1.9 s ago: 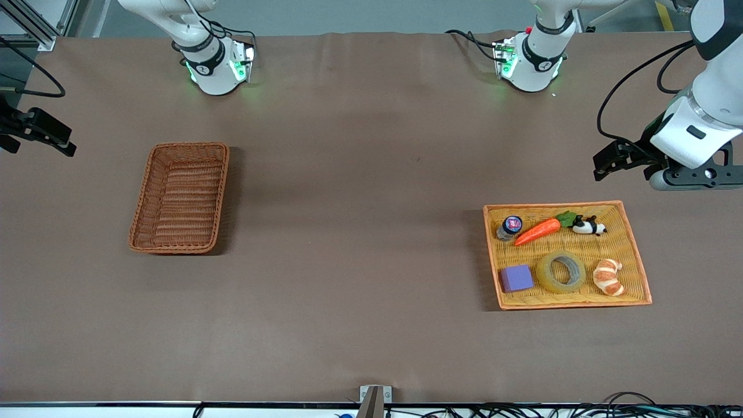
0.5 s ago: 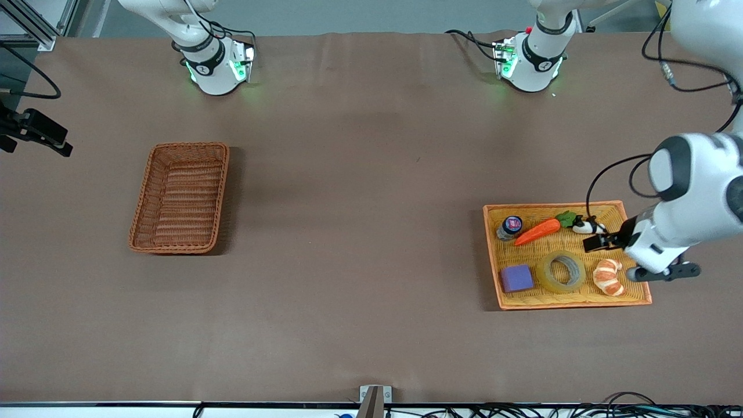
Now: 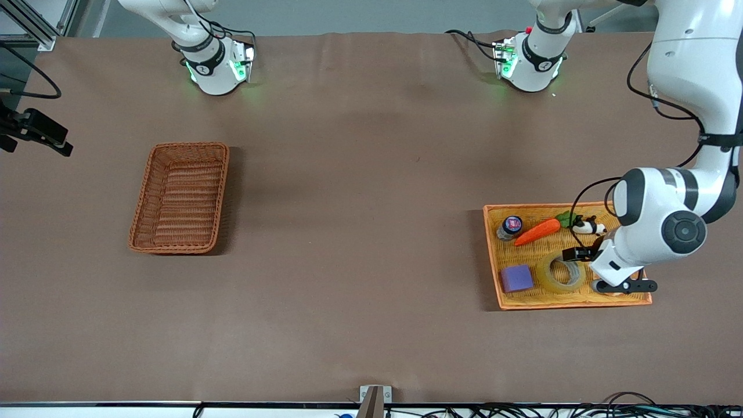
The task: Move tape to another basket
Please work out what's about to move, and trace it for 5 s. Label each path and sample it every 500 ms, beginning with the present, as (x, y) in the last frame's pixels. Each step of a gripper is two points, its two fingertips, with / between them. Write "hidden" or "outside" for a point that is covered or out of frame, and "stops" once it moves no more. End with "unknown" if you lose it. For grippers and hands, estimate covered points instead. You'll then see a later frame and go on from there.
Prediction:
yellow tape roll: (561, 273) (561, 273) (561, 273) (559, 270) (570, 272) (512, 255) (432, 232) (367, 221) (337, 222) (327, 218) (334, 224)
robot's left gripper: (567, 258)/(601, 257) (558, 268)/(590, 267) (559, 270)/(591, 269) (562, 266)/(576, 265) (579, 271)/(586, 271) (563, 268)/(572, 269) (459, 238)/(467, 240) (378, 222)/(385, 224) (346, 218)/(353, 219) (335, 211)/(342, 212) (335, 220)/(352, 222)

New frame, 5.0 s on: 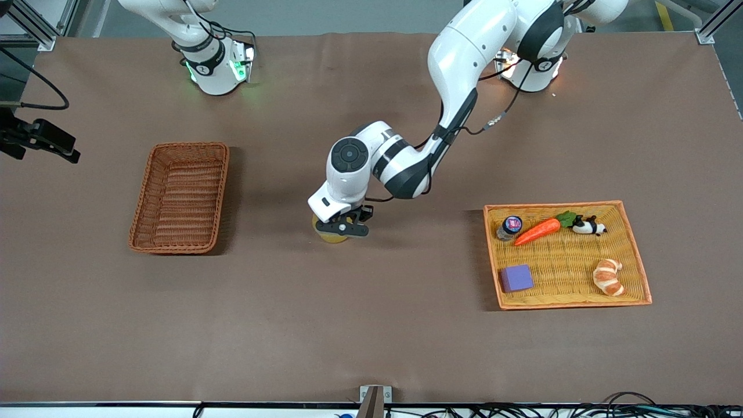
yellow tape roll: (333, 224) (337, 222) (337, 222) (337, 222) (337, 222) (337, 222) (337, 223) (321, 228) (274, 226) (212, 215) (182, 208)
robot's left gripper: (336, 219)/(351, 221) (362, 208)/(399, 208) (470, 211)/(513, 209) (551, 199)/(594, 198) (579, 173)/(622, 176) (582, 173)/(626, 176) (577, 175)/(620, 178) (576, 188)/(620, 190) (587, 180)/(632, 182) (593, 171)/(639, 173) (595, 175)/(642, 177)
robot's right gripper: (25, 154)/(75, 158) (46, 162)/(95, 163) (209, 196)/(249, 200) (291, 212)/(325, 216) (308, 216)/(339, 220) (306, 220)/(335, 222) (315, 224)/(326, 225) (308, 227)/(315, 229) (232, 223)/(242, 224) (158, 219)/(167, 218) (149, 211)/(158, 210)

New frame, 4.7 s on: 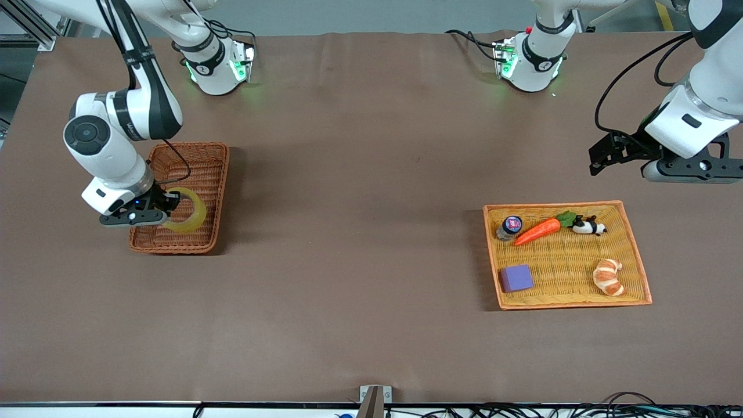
robot's left gripper: (593, 172)/(640, 174) (601, 178)/(648, 179) (600, 181)/(646, 182) (599, 183)/(645, 184) stops
robot's right gripper: (157, 214)/(165, 214) (146, 207)/(154, 207) (156, 203)/(163, 201) (153, 204)/(172, 201) (110, 209)/(148, 207) (71, 196)/(114, 196) (13, 162)/(64, 163) (18, 163)/(67, 164) (19, 160)/(68, 161) (26, 161)/(75, 161) (26, 160)/(75, 160)

